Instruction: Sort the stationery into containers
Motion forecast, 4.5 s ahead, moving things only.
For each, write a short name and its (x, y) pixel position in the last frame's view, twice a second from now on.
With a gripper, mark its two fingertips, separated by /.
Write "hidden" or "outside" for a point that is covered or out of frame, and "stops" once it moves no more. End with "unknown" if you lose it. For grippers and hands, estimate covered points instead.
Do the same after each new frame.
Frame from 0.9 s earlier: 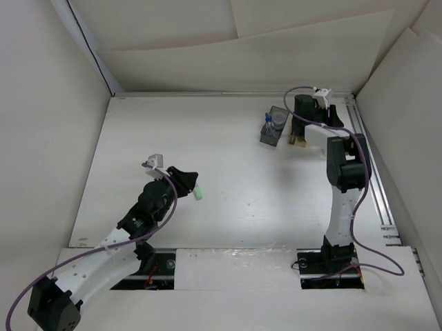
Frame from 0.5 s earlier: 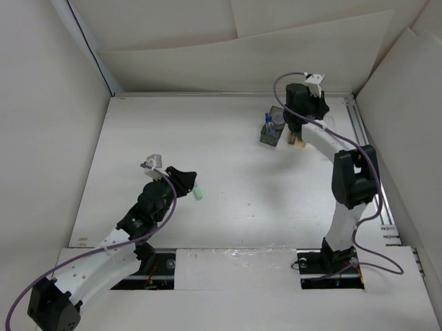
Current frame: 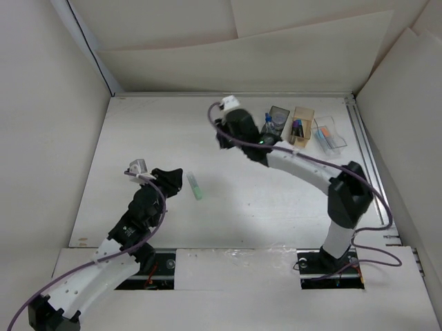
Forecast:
green highlighter: (195, 186) (195, 186) hidden hidden hidden hidden hidden (327, 133) (324, 136) (323, 137)
robot's left gripper: (175, 171)/(180, 169) (164, 173)/(170, 170) (165, 173)/(170, 170) (174, 171)/(181, 168) (193, 178)/(203, 176) stops
robot's right gripper: (218, 136)/(223, 134) (190, 187)/(201, 180) (197, 190)/(200, 189) (215, 171)/(219, 169) (317, 128)/(321, 129) (324, 131)/(327, 133) (331, 134)/(335, 135) (333, 136)/(337, 138) (330, 138)/(334, 139) (326, 135)/(336, 138)

